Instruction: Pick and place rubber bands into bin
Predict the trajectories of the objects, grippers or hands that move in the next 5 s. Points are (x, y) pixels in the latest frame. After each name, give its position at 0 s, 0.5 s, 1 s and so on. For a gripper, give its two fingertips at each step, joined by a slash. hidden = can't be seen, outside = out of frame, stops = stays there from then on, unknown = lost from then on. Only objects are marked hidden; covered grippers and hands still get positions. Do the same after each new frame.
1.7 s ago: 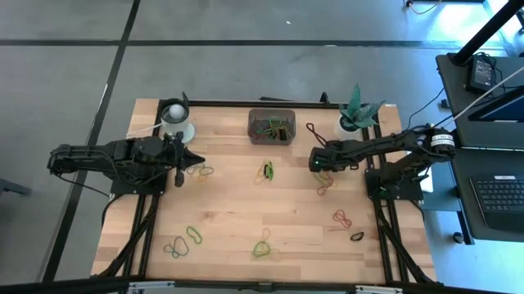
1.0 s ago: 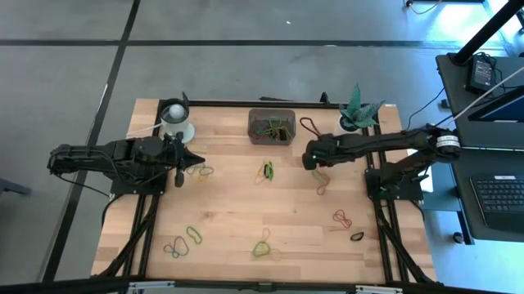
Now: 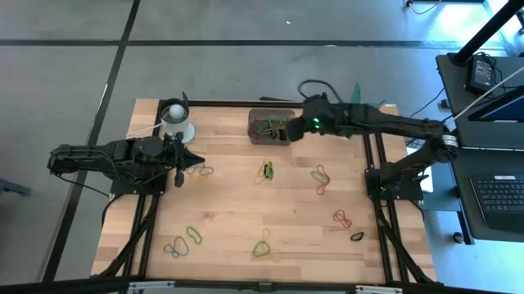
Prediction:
robot's left gripper: (205, 161)/(205, 161) (205, 161)/(205, 161) (205, 161)/(205, 161) (205, 161)/(205, 161) (205, 161)/(205, 161) (205, 161)/(205, 161) (213, 159)/(213, 159) (222, 176)/(222, 176) (210, 217)/(210, 218) (198, 226)/(197, 233) (195, 231)/(193, 235)
robot's right gripper: (296, 120)/(296, 120) (270, 108)/(270, 108) (271, 123)/(271, 123) (270, 133)/(271, 132) (271, 130)/(274, 127) (276, 125)/(277, 124) (305, 153)/(305, 152) (315, 173)/(315, 173) stops

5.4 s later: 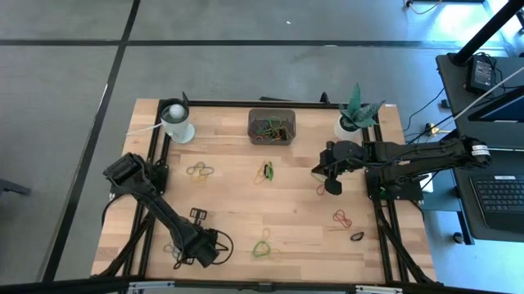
green rubber band: hidden hidden hidden hidden hidden (219, 212) (237, 167) (266, 121) (274, 126) stops
robot's left gripper: (195, 236)/(195, 236) (198, 227)/(198, 227) (204, 227)/(204, 231) (195, 234)/(194, 239) (194, 235)/(194, 235) (203, 227)/(203, 227) (233, 170)/(233, 170) (262, 115)/(262, 115) (270, 119)/(270, 119) (270, 121)/(270, 123) (269, 117)/(270, 122)

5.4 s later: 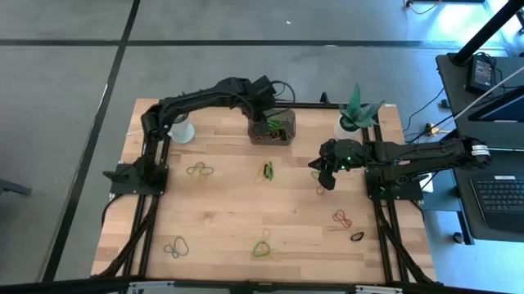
robot's left gripper: (262, 117)/(263, 122) (250, 157)/(250, 157) (226, 180)/(226, 180) (205, 177)/(205, 177) (201, 174)/(201, 174) (201, 176)/(201, 176) (201, 177)/(201, 177) (201, 177)/(201, 177) (201, 177)/(201, 177) (202, 167)/(202, 167) (202, 158)/(202, 158)
robot's right gripper: (308, 166)/(309, 166) (308, 166)/(308, 166) (302, 165)/(302, 165) (272, 160)/(272, 160) (265, 172)/(268, 171) (268, 177)/(273, 175) (268, 179)/(270, 178) (263, 178)/(264, 178) (262, 157)/(262, 157) (270, 129)/(270, 129) (276, 136)/(276, 136)

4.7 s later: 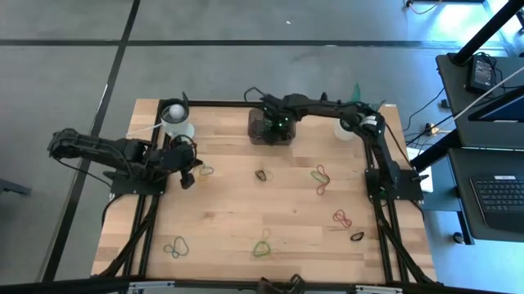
robot's left gripper: (202, 163)/(202, 163) (202, 157)/(202, 157) (202, 159)/(202, 159) (202, 163)/(202, 163) (204, 169)/(204, 169) (213, 171)/(213, 171) (208, 194)/(208, 195) (183, 218)/(187, 220) (172, 246)/(176, 248) (175, 247)/(176, 247) (185, 233)/(185, 233)
robot's right gripper: (276, 135)/(276, 135) (275, 136)/(276, 134) (274, 131)/(277, 128) (277, 125)/(281, 123) (286, 155)/(289, 152) (313, 173)/(316, 170) (325, 180)/(325, 180) (322, 179)/(322, 179) stops

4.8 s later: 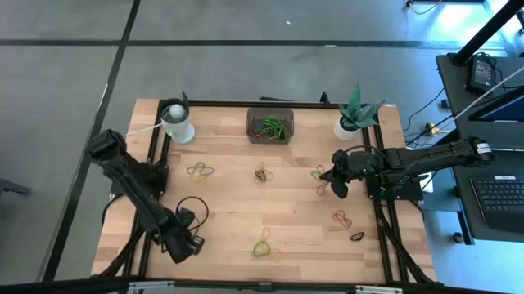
robot's left gripper: (186, 241)/(186, 241) (200, 208)/(200, 209) (242, 135)/(242, 135) (268, 110)/(268, 110) (268, 124)/(268, 124) (269, 122)/(270, 128) (268, 119)/(270, 125) (264, 164)/(264, 164) (236, 188)/(236, 188) (222, 181)/(222, 181) (218, 185)/(218, 185)
robot's right gripper: (320, 179)/(320, 178) (320, 178)/(320, 178) (320, 178)/(320, 178) (320, 178)/(320, 178) (319, 176)/(320, 175) (320, 176)/(320, 175) (320, 176)/(320, 176) (319, 176)/(319, 175) (319, 170)/(319, 170) (353, 194)/(354, 194) (361, 222)/(365, 220)

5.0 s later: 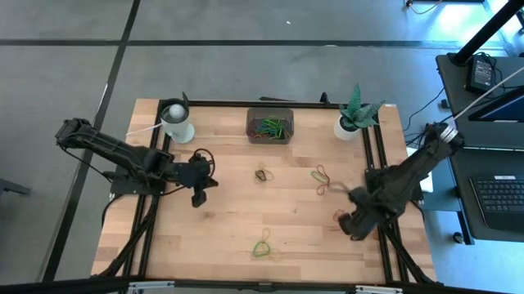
robot's left gripper: (218, 185)/(218, 185) (216, 191)/(216, 191) (220, 186)/(220, 186) (222, 185)/(222, 185) (221, 186)/(221, 186) (212, 167)/(212, 167) (201, 161)/(201, 162) (212, 159)/(212, 159) (212, 152)/(212, 152) stops
robot's right gripper: (361, 222)/(365, 220) (363, 245)/(364, 236) (358, 241)/(355, 230) (359, 244)/(359, 243) (342, 240)/(342, 240) (315, 215)/(316, 215) (279, 159)/(280, 159) (272, 115)/(272, 115) (267, 129)/(267, 129) (266, 129)/(268, 126) (269, 125)/(273, 121)

